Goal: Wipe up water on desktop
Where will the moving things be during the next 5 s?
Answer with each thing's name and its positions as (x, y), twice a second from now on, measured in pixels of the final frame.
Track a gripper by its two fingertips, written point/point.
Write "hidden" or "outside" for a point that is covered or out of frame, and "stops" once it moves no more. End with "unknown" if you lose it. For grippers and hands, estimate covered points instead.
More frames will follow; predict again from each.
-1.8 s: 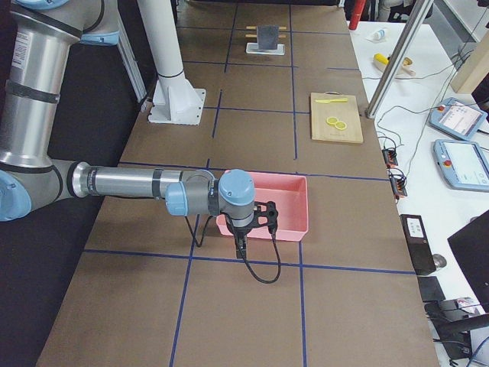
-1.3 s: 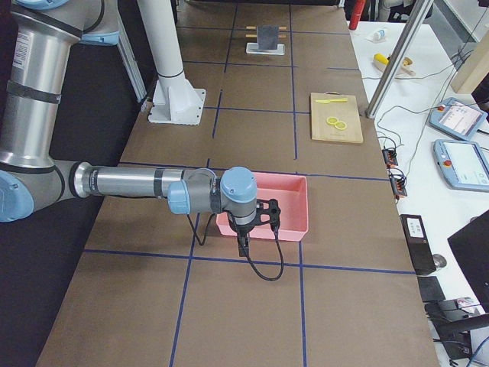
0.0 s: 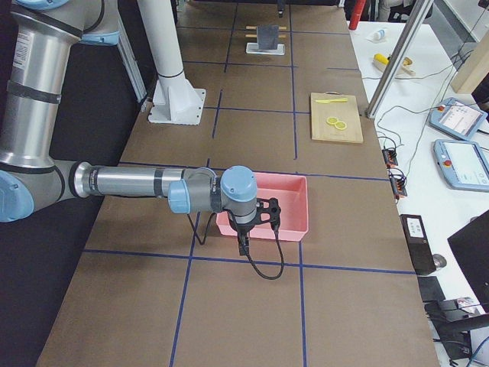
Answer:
grey cloth: (267, 37) (267, 37) (267, 37) (267, 37) (267, 36) (267, 35) (271, 39) (274, 43) (278, 47) (281, 52) (283, 58)
robot's left gripper: (282, 16)/(280, 21) (277, 23)/(275, 28) (275, 25)/(273, 29) (274, 28)/(273, 30) (273, 29)/(273, 29) (273, 26)/(273, 26) (276, 24)/(276, 24) (280, 25)/(281, 25) (282, 33)/(283, 33) (284, 34)/(285, 34) (285, 43)/(285, 43)
robot's right gripper: (244, 224)/(245, 250) (243, 224)/(244, 250) (243, 224)/(244, 250) (243, 224)/(244, 250) (243, 225)/(244, 251) (244, 223)/(245, 249) (254, 204)/(262, 227) (272, 166)/(287, 182) (274, 135)/(292, 147) (269, 103)/(288, 110) (262, 84)/(281, 90)

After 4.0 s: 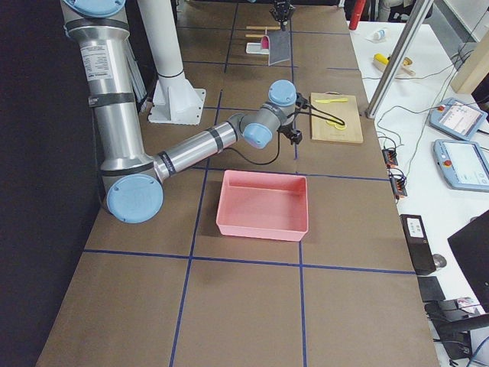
grey cloth: (278, 47) (281, 53) (284, 58) (281, 65) (276, 70) (276, 72) (275, 76) (274, 79) (274, 86) (279, 107) (278, 111)
robot's left gripper: (282, 33)/(283, 33) (284, 34)/(285, 34) (285, 44)/(286, 44) (281, 52)/(282, 51) (276, 55)/(276, 54) (275, 55)/(276, 55) (275, 55)/(276, 55) (271, 55)/(278, 53) (264, 55)/(280, 52) (264, 57)/(274, 58) (265, 44)/(267, 50)
robot's right gripper: (274, 132)/(292, 143) (269, 101)/(288, 108) (262, 83)/(280, 89) (258, 77)/(276, 82) (258, 77)/(276, 82) (263, 79)/(271, 81) (267, 80)/(267, 80) (267, 80)/(267, 81) (268, 92)/(268, 92) (274, 110)/(274, 110) (270, 117)/(270, 118)

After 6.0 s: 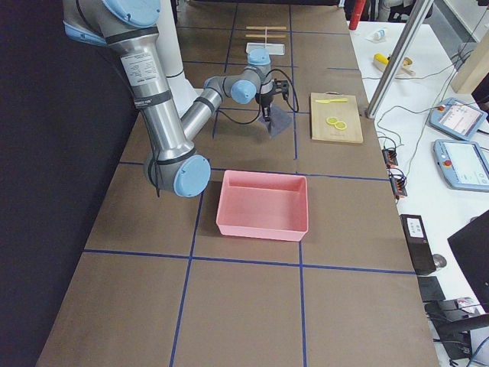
grey cloth: (276, 120) (263, 132) (259, 144) (256, 155) (257, 127) (257, 116) (255, 123) (250, 146) (254, 133) (259, 121) (260, 124)
robot's right gripper: (267, 121)/(267, 121) (257, 131)/(256, 132) (252, 148)/(252, 149) (250, 152)/(250, 152) (254, 126)/(254, 127) (252, 109)/(252, 109) (248, 125)/(248, 125) (243, 146)/(243, 146) (245, 142)/(245, 143) (254, 116)/(254, 116) (256, 104)/(256, 104)

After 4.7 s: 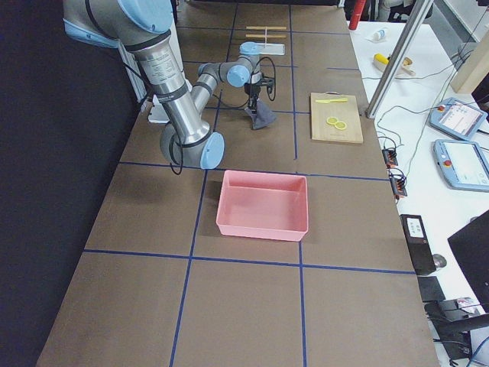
grey cloth: (261, 115) (260, 132) (259, 150) (258, 168) (260, 179) (259, 190) (258, 200) (256, 210) stops
robot's right gripper: (254, 108)/(254, 108) (257, 105)/(257, 106) (260, 124)/(260, 124) (250, 164)/(250, 165) (251, 177)/(251, 177) (253, 175)/(253, 181) (254, 167)/(253, 187) (252, 190)/(254, 213) (236, 220)/(238, 246) (235, 232)/(235, 258) (235, 231)/(236, 258)

